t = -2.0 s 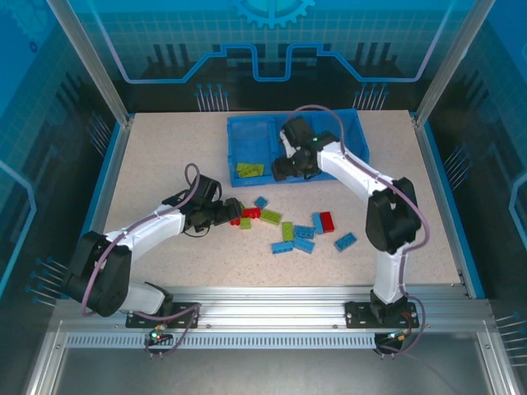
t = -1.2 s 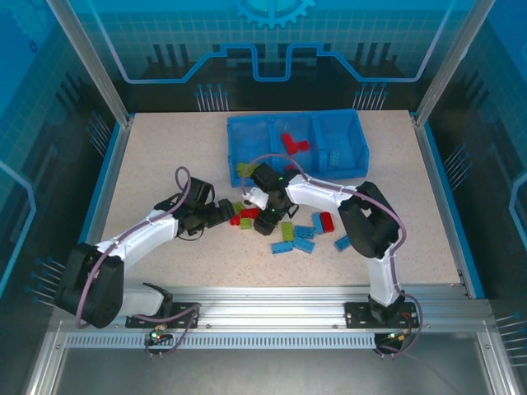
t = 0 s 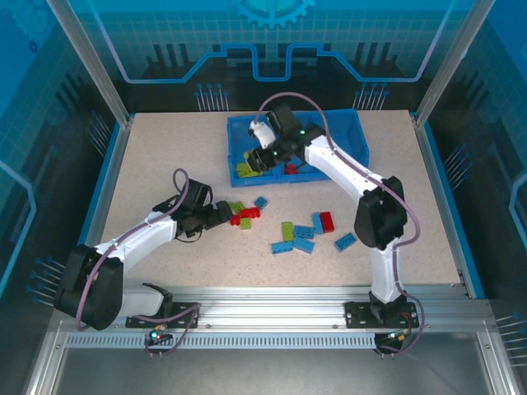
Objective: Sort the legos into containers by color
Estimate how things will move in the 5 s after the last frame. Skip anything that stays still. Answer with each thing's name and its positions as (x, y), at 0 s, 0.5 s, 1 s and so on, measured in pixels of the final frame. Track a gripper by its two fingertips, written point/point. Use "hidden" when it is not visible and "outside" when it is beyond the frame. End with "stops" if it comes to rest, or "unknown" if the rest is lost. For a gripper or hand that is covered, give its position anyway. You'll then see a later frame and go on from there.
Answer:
blue three-compartment bin: (297, 147) (299, 147) (300, 146) (300, 146) (300, 146) (300, 146) (298, 146) (293, 147) (286, 151) (289, 155) (292, 158)
long green brick: (254, 158) (251, 166) (249, 169) (249, 169) (249, 169) (249, 169) (247, 168) (240, 165) (230, 159) (234, 162) (236, 165)
long blue brick: (282, 247) (282, 247) (282, 247) (282, 247) (282, 247) (282, 247) (285, 239) (294, 214) (316, 180) (320, 186) (323, 189)
robot's left gripper: (201, 226)/(226, 215) (203, 226)/(229, 215) (240, 224)/(264, 235) (270, 230)/(284, 250) (276, 241)/(285, 258) (277, 248)/(282, 255) (279, 243)/(283, 248) (285, 213)/(290, 218) (315, 182)/(321, 186) (317, 171)/(327, 175) (306, 169)/(332, 176)
robot's right gripper: (251, 166)/(257, 163) (249, 161)/(262, 161) (244, 160)/(265, 161) (309, 149)/(331, 154) (346, 161)/(369, 170) (352, 162)/(374, 168) (358, 158)/(373, 160) (358, 171)/(363, 171) (343, 189)/(347, 189) (346, 198)/(350, 198) (352, 199)/(359, 200)

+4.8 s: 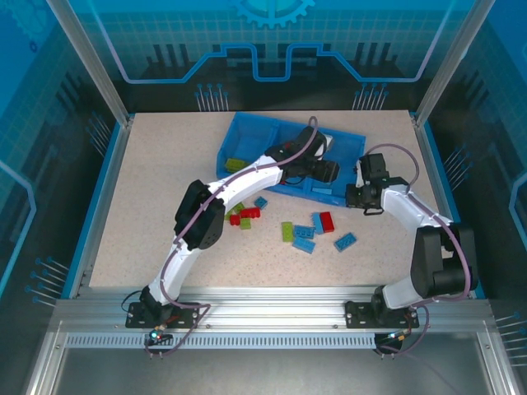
long blue brick: (317, 223) (317, 223) (317, 223) hidden (317, 223) (317, 223) (317, 220) (316, 212) (333, 183) (333, 181) hidden
robot's left gripper: (316, 167)/(333, 172) (288, 170)/(315, 177) (244, 188)/(271, 190) (237, 197)/(264, 199) (233, 200)/(260, 201) (230, 202)/(257, 202) (227, 203)/(255, 203) (226, 203)/(254, 204) (226, 205)/(253, 205) (225, 208)/(252, 207) (223, 209)/(251, 208)
robot's right gripper: (351, 199)/(354, 199) (348, 195)/(368, 198) (326, 217)/(345, 218) (314, 225)/(330, 224) (309, 220)/(323, 218) (309, 223)/(322, 220) (313, 222)/(319, 220) (309, 213)/(315, 212) (332, 178)/(338, 179) (324, 170)/(344, 173) (320, 208)/(340, 208)

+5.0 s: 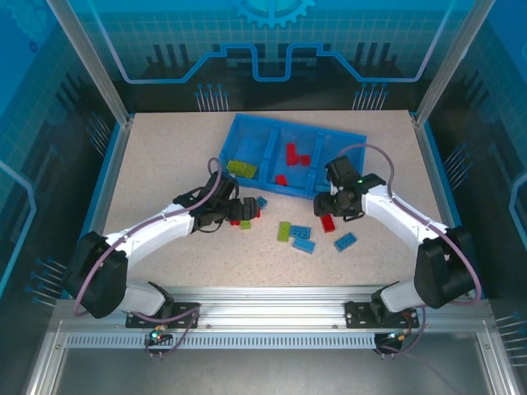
long red brick: (327, 221) (327, 221) (316, 205) (302, 184) (291, 169) (292, 172) (293, 176) stops
robot's left gripper: (223, 209)/(251, 208) (217, 208)/(245, 207) (211, 210)/(240, 208) (208, 212)/(236, 209) (211, 218)/(239, 214) (228, 224)/(254, 226) (256, 233)/(280, 240) (265, 236)/(288, 243) (271, 235)/(291, 241) (276, 236)/(285, 238) (271, 228)/(280, 231)
robot's right gripper: (320, 209)/(340, 209) (318, 224)/(337, 223) (316, 220)/(324, 219) (290, 172)/(298, 173) (282, 165)/(297, 168) (283, 178)/(304, 180) (310, 185)/(331, 189) (313, 187)/(335, 191) (318, 187)/(339, 192) stops

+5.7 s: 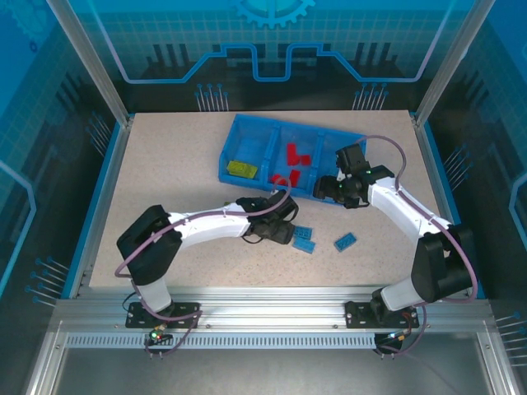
long blue brick: (301, 232) (301, 232) (302, 232) (302, 232) (302, 232) (302, 232) (302, 232) (301, 232) (302, 222) (317, 192) (337, 172)
robot's left gripper: (269, 227)/(285, 233) (270, 234)/(287, 242) (273, 233)/(289, 242) (277, 233)/(285, 237) (271, 218)/(279, 222) (240, 161)/(248, 161) (247, 155)/(256, 155) (239, 158)/(260, 156) (225, 162)/(250, 160) (231, 192)/(255, 193) (245, 196)/(268, 203)
robot's right gripper: (319, 193)/(340, 199) (319, 193)/(340, 199) (319, 195)/(340, 201) (320, 195)/(341, 201) (320, 196)/(341, 202) (303, 209)/(326, 212) (291, 224)/(316, 228) (292, 228)/(315, 232) (293, 228)/(309, 230) (324, 179)/(340, 184) (333, 168)/(351, 173)

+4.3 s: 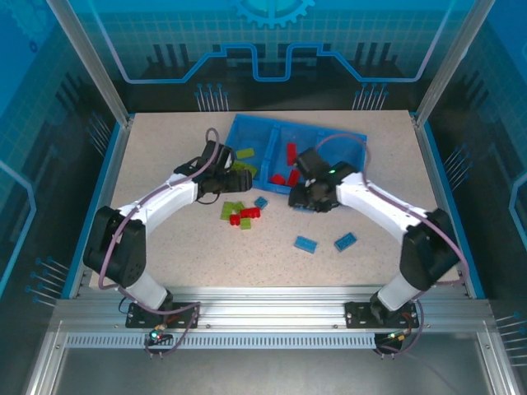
long blue brick: (304, 207) (338, 171) (335, 172) (333, 174) (332, 175) (332, 176) (332, 176) (332, 176) hidden hidden hidden
robot's left gripper: (222, 183)/(246, 182) (242, 196)/(265, 202) (251, 196)/(271, 203) (252, 197)/(270, 204) (252, 204)/(268, 210) (261, 206)/(268, 210) (285, 186)/(293, 189) (323, 180)/(330, 183) (331, 173)/(344, 178) (314, 177)/(339, 184) (287, 191)/(313, 199)
robot's right gripper: (296, 203)/(313, 206) (334, 170)/(349, 174) (328, 168)/(351, 173) (331, 162)/(356, 168) (334, 167)/(359, 173) (335, 174)/(359, 180) (344, 178)/(369, 186) (350, 214)/(372, 227) (338, 236)/(358, 253) (339, 238)/(354, 250) (340, 228)/(348, 233)

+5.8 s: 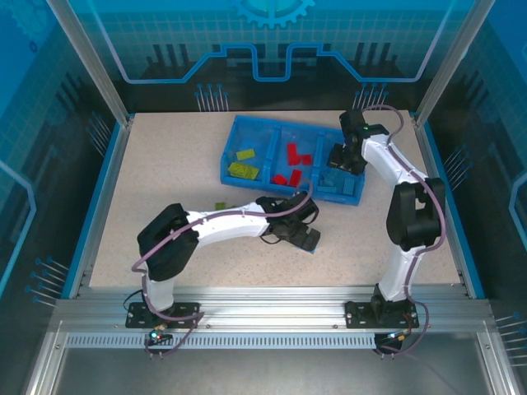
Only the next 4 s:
long blue brick: (306, 244) hidden hidden hidden hidden hidden hidden (334, 178) (334, 178)
robot's left gripper: (284, 228)/(310, 241) (289, 237)/(314, 251) (294, 241)/(313, 251) (310, 224)/(326, 232) (322, 168)/(339, 174) (316, 168)/(343, 176) (258, 146)/(289, 147) (189, 197)/(217, 188) (182, 214)/(209, 202)
robot's right gripper: (333, 166)/(347, 170) (334, 164)/(354, 170) (354, 178)/(377, 187) (373, 191)/(396, 204) (364, 216)/(385, 226) (343, 220)/(365, 226) (283, 205)/(304, 198) (249, 220)/(259, 203) (250, 221)/(258, 205)

